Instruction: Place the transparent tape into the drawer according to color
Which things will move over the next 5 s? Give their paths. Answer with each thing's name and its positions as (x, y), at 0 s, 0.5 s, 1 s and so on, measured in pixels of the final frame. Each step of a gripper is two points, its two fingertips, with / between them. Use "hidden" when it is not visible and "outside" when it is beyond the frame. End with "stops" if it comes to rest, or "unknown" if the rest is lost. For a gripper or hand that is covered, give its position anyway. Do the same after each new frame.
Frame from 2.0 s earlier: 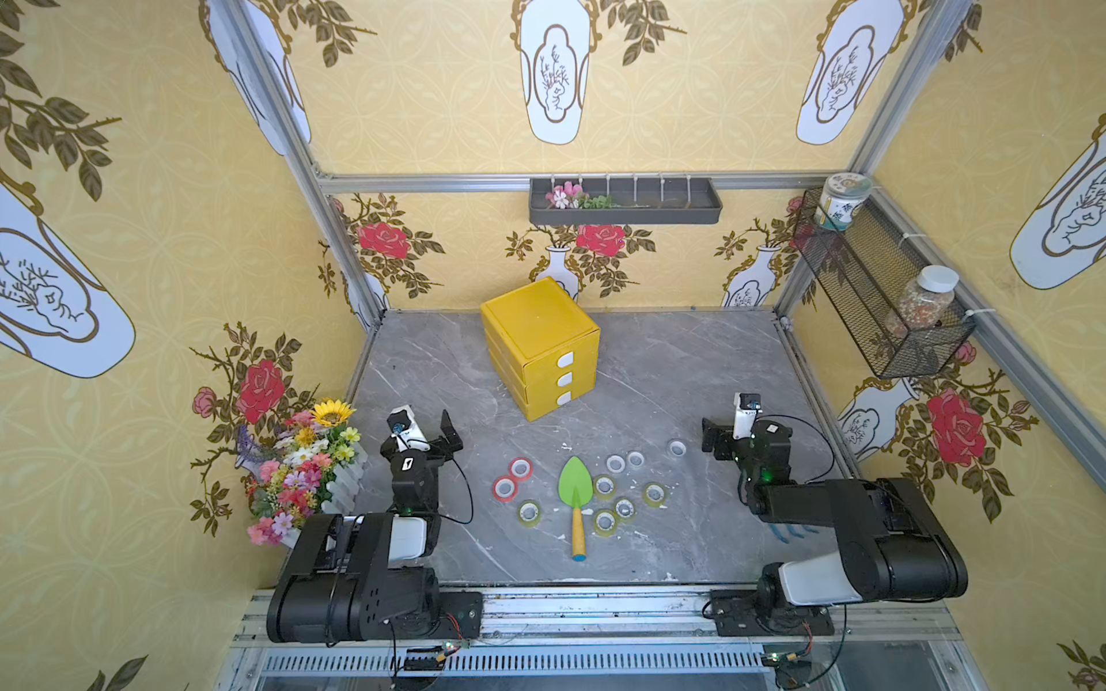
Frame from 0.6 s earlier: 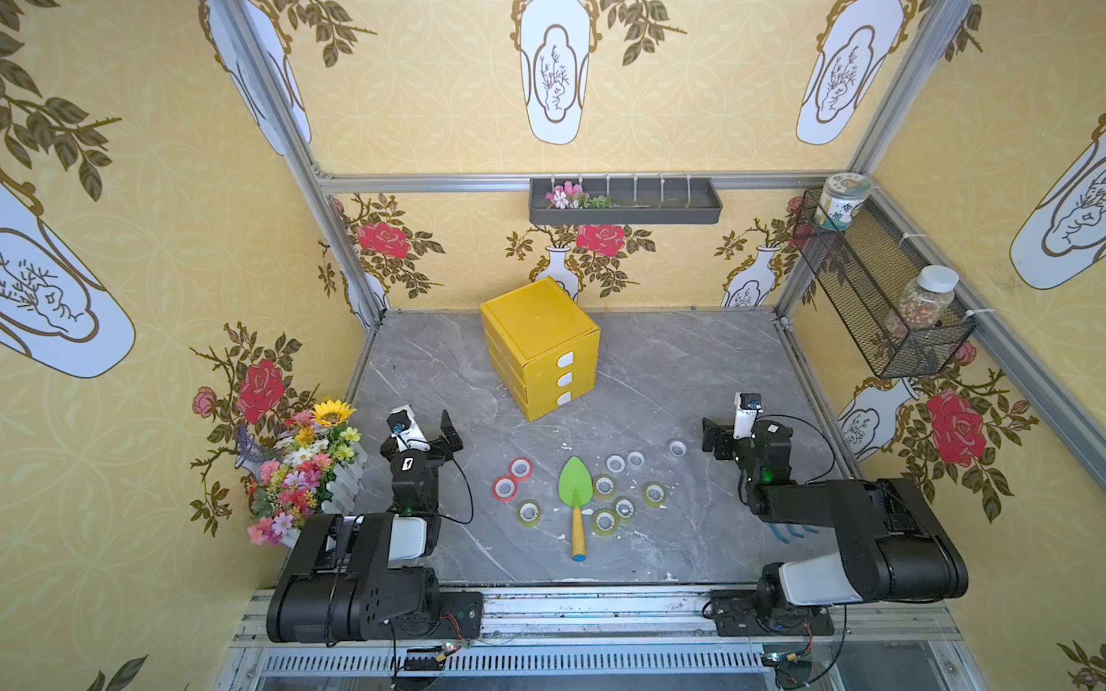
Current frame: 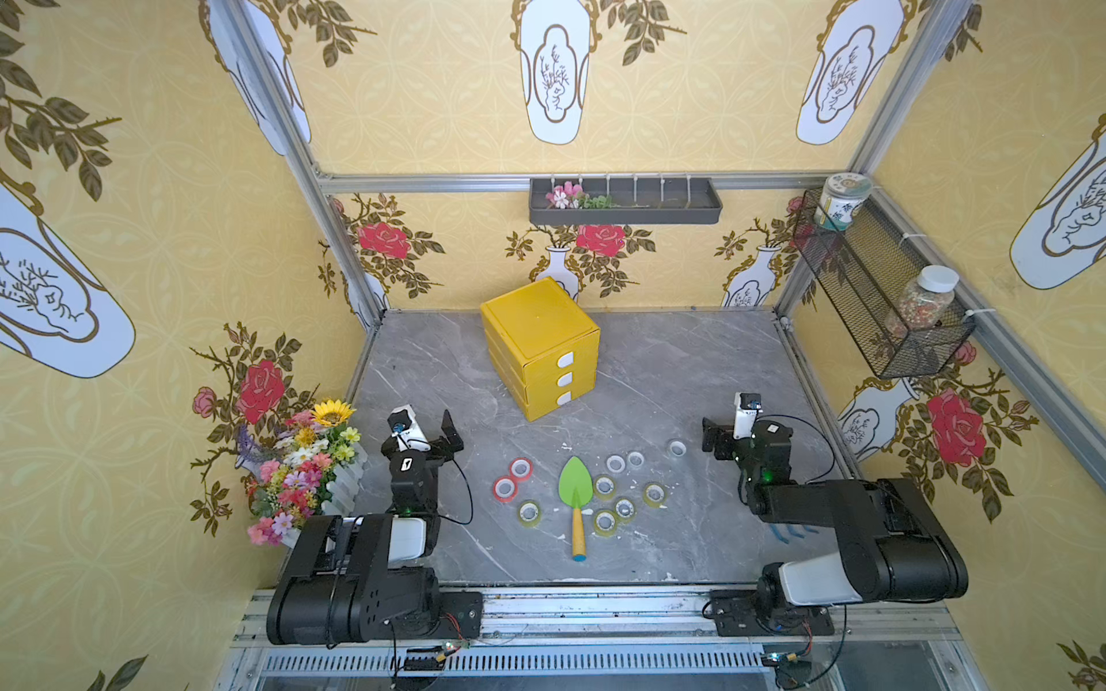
yellow drawer with white handle: (543, 333) (543, 333) (543, 333) (543, 333) (543, 333) (543, 333) (543, 333) (543, 333) (546, 336) (554, 344) (564, 353)
robot's left gripper: (404, 425)/(447, 412) (395, 411)/(439, 396) (375, 373)/(403, 338) (422, 345)/(445, 315) (484, 333)/(514, 315) (483, 359)/(513, 345) stops
robot's right gripper: (704, 420)/(744, 421) (705, 404)/(746, 404) (712, 371)/(755, 382) (695, 390)/(733, 408) (636, 372)/(670, 386) (576, 367)/(592, 382) (562, 350)/(571, 366) (561, 348)/(568, 360) (563, 350)/(566, 358) (573, 361)/(576, 369) (584, 372)/(586, 381)

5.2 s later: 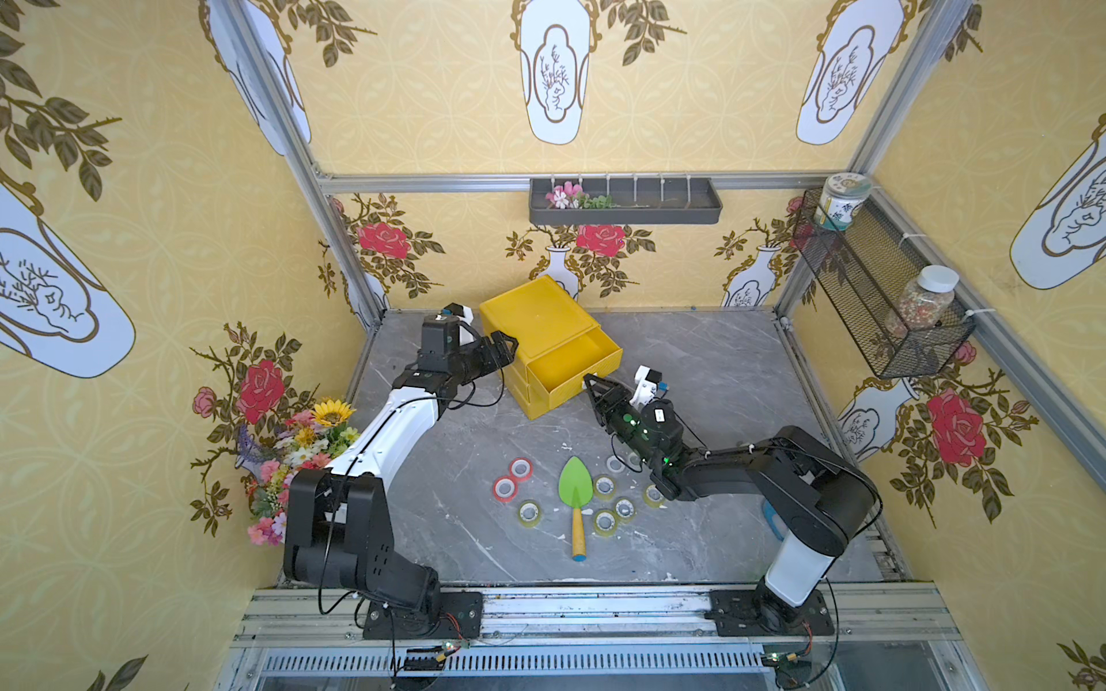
robot's left gripper: (487, 356)/(516, 342) (487, 356)/(516, 342) (487, 357)/(517, 342) (483, 359)/(516, 343) (475, 352)/(509, 334) (487, 397)/(519, 378) (486, 414)/(518, 396) (486, 418)/(519, 399) stops
robot's right gripper: (588, 376)/(590, 385) (594, 383)/(595, 391) (595, 384)/(600, 401) (601, 390)/(609, 410) (623, 426)/(653, 439) (651, 461)/(689, 467) (662, 447)/(693, 452) (662, 450)/(688, 453) (664, 444)/(684, 446) (649, 376)/(671, 377) (585, 335)/(606, 332)

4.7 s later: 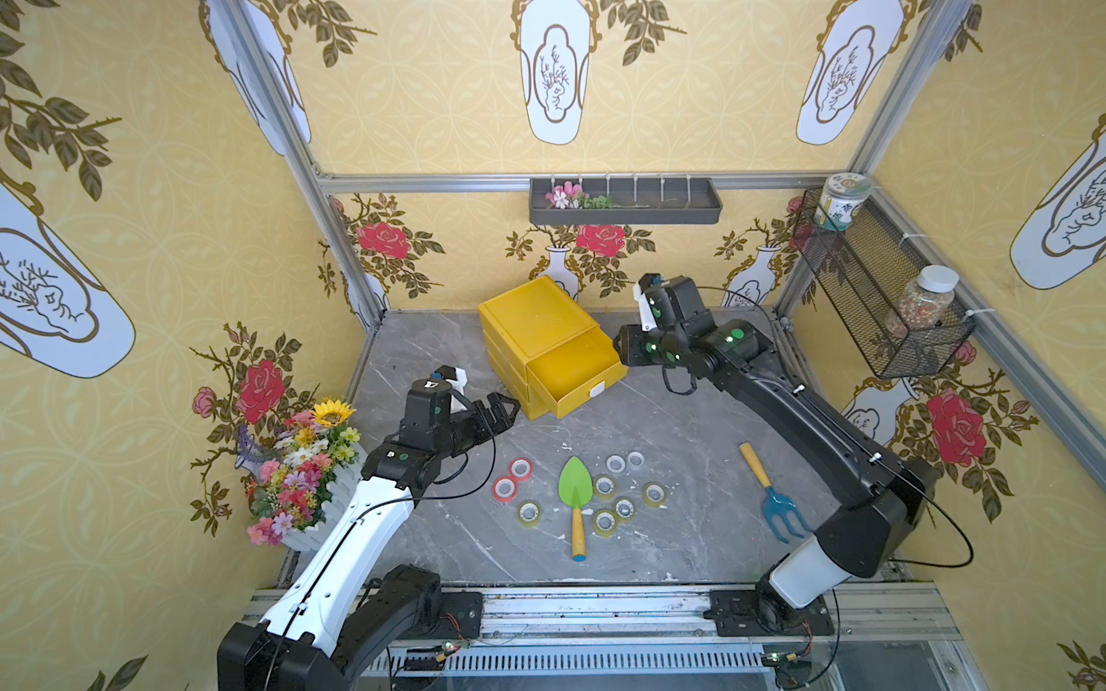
robot's left gripper: (486, 423)/(519, 404) (486, 425)/(519, 406) (487, 425)/(519, 406) (487, 425)/(520, 407) (537, 448)/(574, 442) (588, 464)/(626, 470) (609, 459)/(644, 468) (625, 445)/(656, 455) (623, 454)/(650, 463) stops
robot's right gripper: (616, 342)/(638, 341) (580, 346)/(600, 343) (578, 356)/(602, 351) (585, 338)/(614, 333) (627, 380)/(658, 376) (665, 426)/(695, 430) (680, 429)/(709, 435) (686, 429)/(716, 436) (698, 426)/(727, 434) stops

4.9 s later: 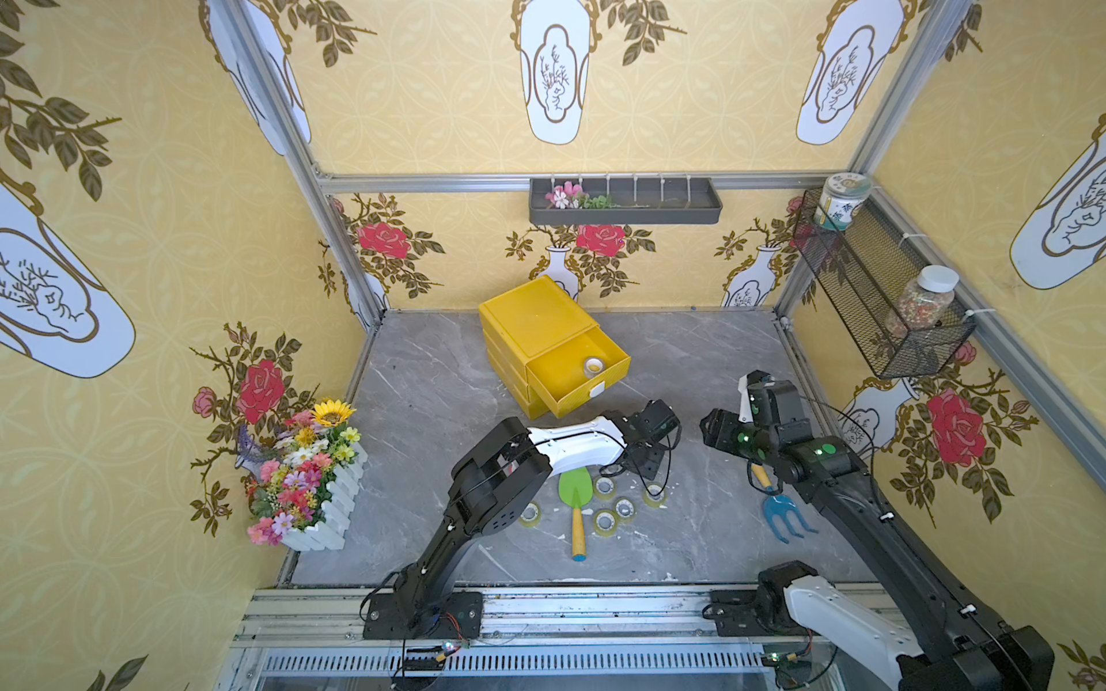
robot's left gripper: (630, 458)/(652, 468) (632, 458)/(649, 466) (644, 434)/(663, 440) (643, 391)/(664, 396) (574, 369)/(594, 370) (560, 371)/(579, 371) (553, 374)/(581, 375) (537, 362)/(583, 358) (513, 396)/(559, 390) stops
robot's right gripper: (702, 423)/(731, 432) (703, 424)/(732, 434) (703, 424)/(732, 434) (702, 425)/(731, 434) (699, 425)/(728, 435) (698, 425)/(727, 435) (697, 425)/(726, 434) (676, 433)/(704, 439) (615, 471)/(643, 465) (595, 462)/(625, 457) (605, 473)/(631, 467)

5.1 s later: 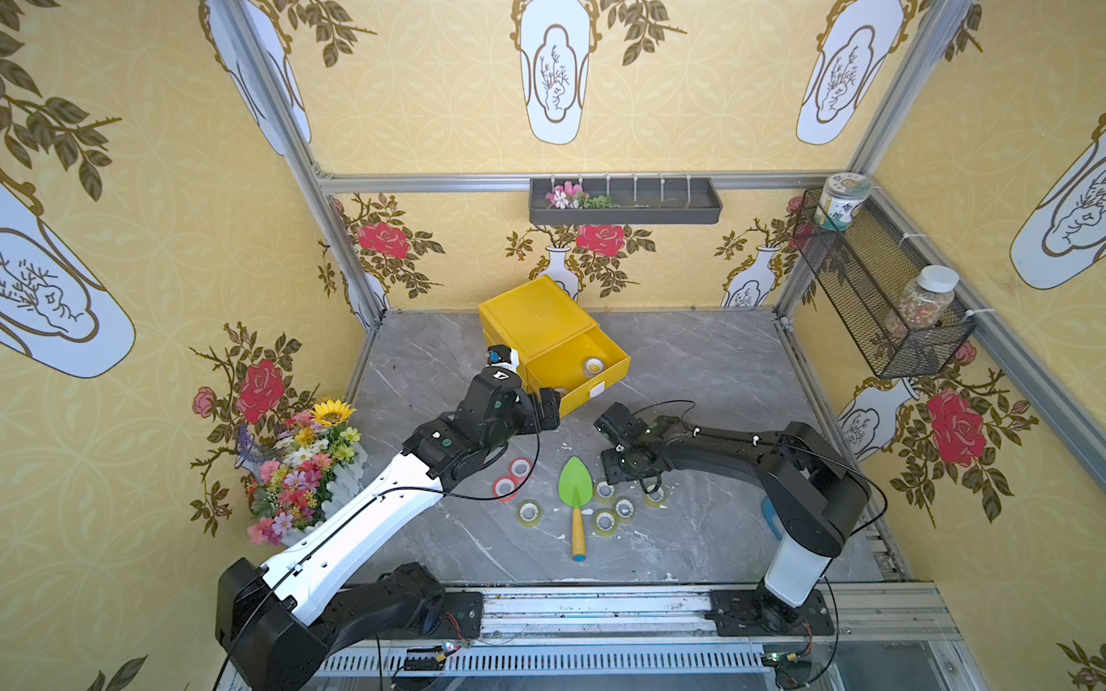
robot's right gripper: (609, 472)/(635, 467) (618, 468)/(641, 464) (620, 465)/(639, 463) (626, 455)/(644, 454) (600, 471)/(632, 464) (600, 472)/(628, 464) (600, 470)/(622, 464) (615, 467)/(634, 462) (619, 462)/(638, 458) (617, 461)/(637, 456) (612, 443)/(632, 438)

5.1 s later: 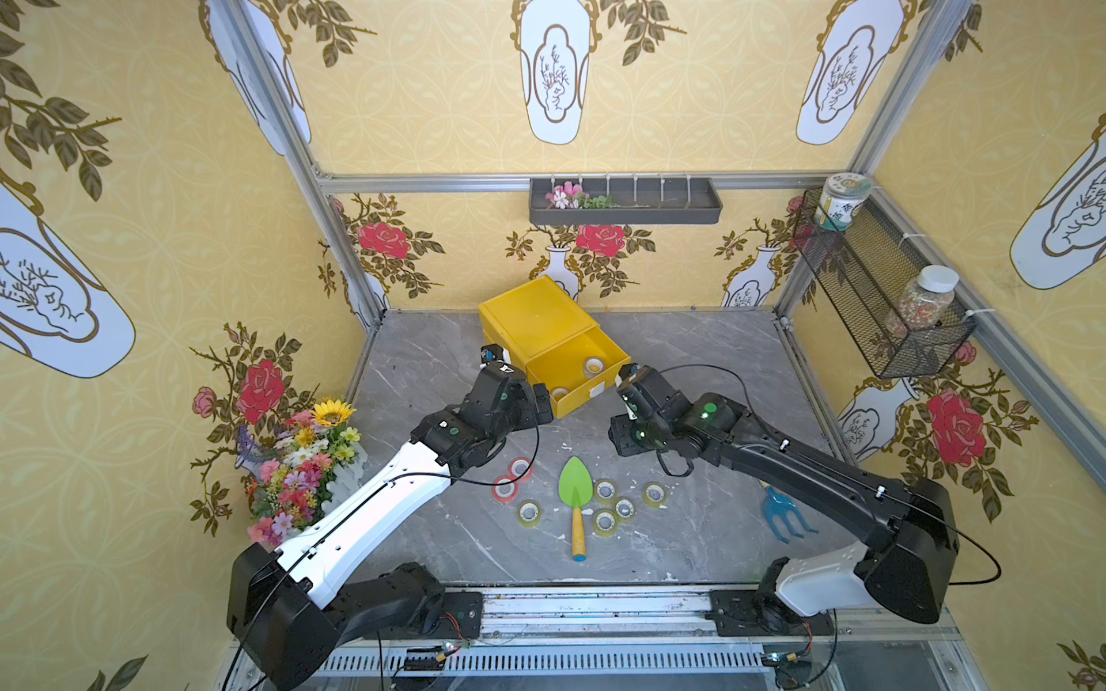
yellow drawer with white handle: (575, 365) (575, 365) (575, 365) (575, 365) (575, 365) (556, 347) (543, 333) stops
transparent tape roll: hidden (556, 382) (570, 368) (572, 367) (572, 366) (562, 356) hidden hidden hidden hidden hidden
robot's left gripper: (502, 403)/(548, 394) (498, 402)/(543, 392) (493, 402)/(538, 390) (492, 384)/(535, 371) (482, 362)/(524, 345) stops
robot's right gripper: (610, 435)/(631, 430) (580, 375)/(601, 369) (568, 364)/(592, 357) (581, 375)/(605, 368) (593, 394)/(613, 390) (566, 378)/(584, 375) (544, 369)/(563, 367) (563, 377)/(586, 380) (559, 372)/(572, 384) stops

